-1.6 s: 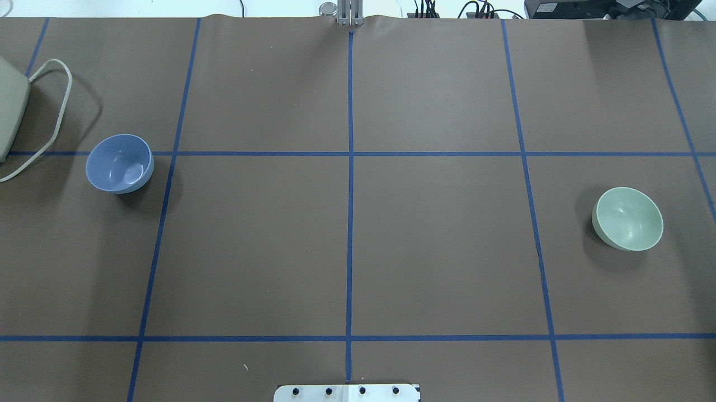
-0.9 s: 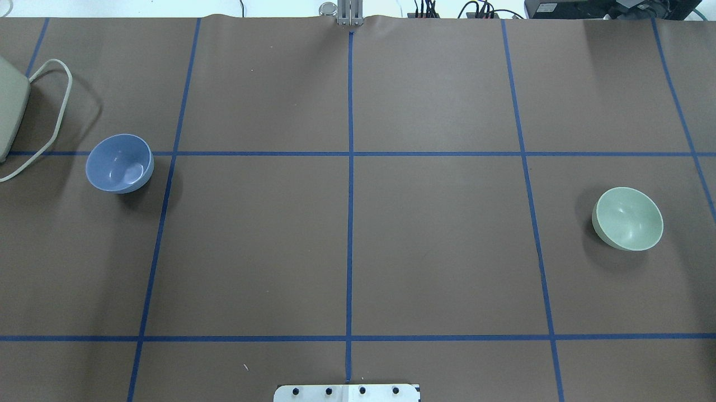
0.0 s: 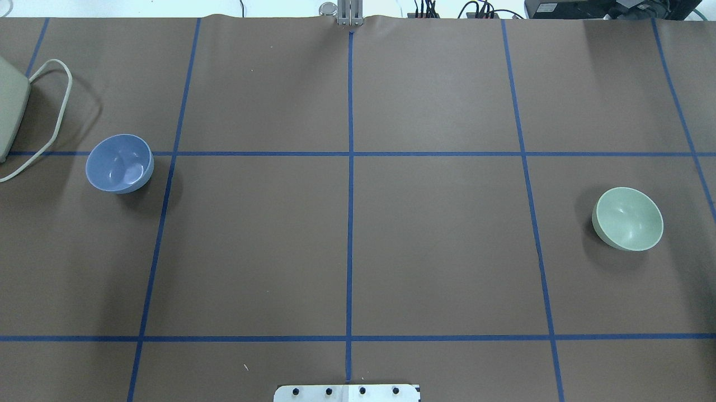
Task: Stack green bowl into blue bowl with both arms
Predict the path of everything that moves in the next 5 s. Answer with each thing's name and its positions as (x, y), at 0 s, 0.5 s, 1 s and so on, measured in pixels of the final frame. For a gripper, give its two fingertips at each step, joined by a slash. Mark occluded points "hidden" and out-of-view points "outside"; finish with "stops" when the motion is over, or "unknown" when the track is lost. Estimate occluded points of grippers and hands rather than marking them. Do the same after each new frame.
blue bowl: (120, 164) (120, 164) (120, 164) (121, 165) (122, 165) (124, 166) (174, 148) (264, 157) (332, 180) (353, 195) (354, 197)
robot's left gripper: outside outside outside/(38, 141) (53, 143)/(89, 148) (82, 156)/(104, 161) (98, 159)/(100, 160) (130, 139)/(132, 139) (242, 157)/(244, 157) (313, 181)/(315, 181) (322, 194)/(324, 194) (322, 195)/(325, 195)
robot's right gripper: outside (701, 134)/outside (630, 137)/(670, 132) (621, 139)/(661, 135) stops

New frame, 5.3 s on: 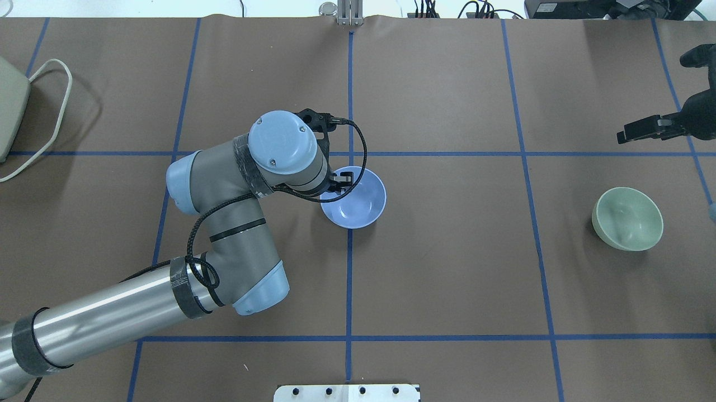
green bowl: (628, 219) (628, 219) (628, 219) (628, 219) (628, 219) (628, 219) (627, 221) (562, 204) (454, 175) (362, 160) (350, 192)
robot's left gripper: (310, 188)/(337, 189) (236, 146)/(281, 150) (81, 94)/(125, 109) outside outside outside outside outside outside outside outside
robot's right gripper: (620, 138)/(660, 135) (631, 148)/(671, 143) (660, 174)/(701, 167) (657, 191)/(694, 184) (645, 206)/(673, 199) (651, 213)/(661, 211) (652, 217)/(656, 216) (628, 194)/(630, 193) (497, 141)/(499, 141) (391, 165)/(393, 166) (382, 193)/(384, 194)

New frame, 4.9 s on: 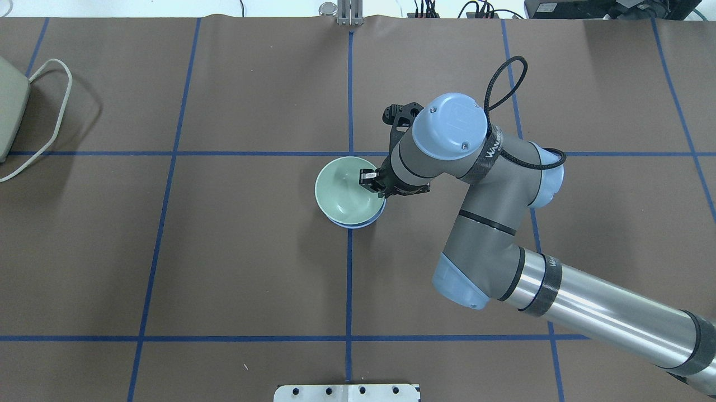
robot's right gripper: (382, 192)/(384, 192) (383, 197)/(385, 197) (383, 199)/(385, 200) (375, 194)/(393, 196) (399, 140)/(441, 144) (515, 83)/(558, 79) (656, 113)/(698, 106) outside outside stops

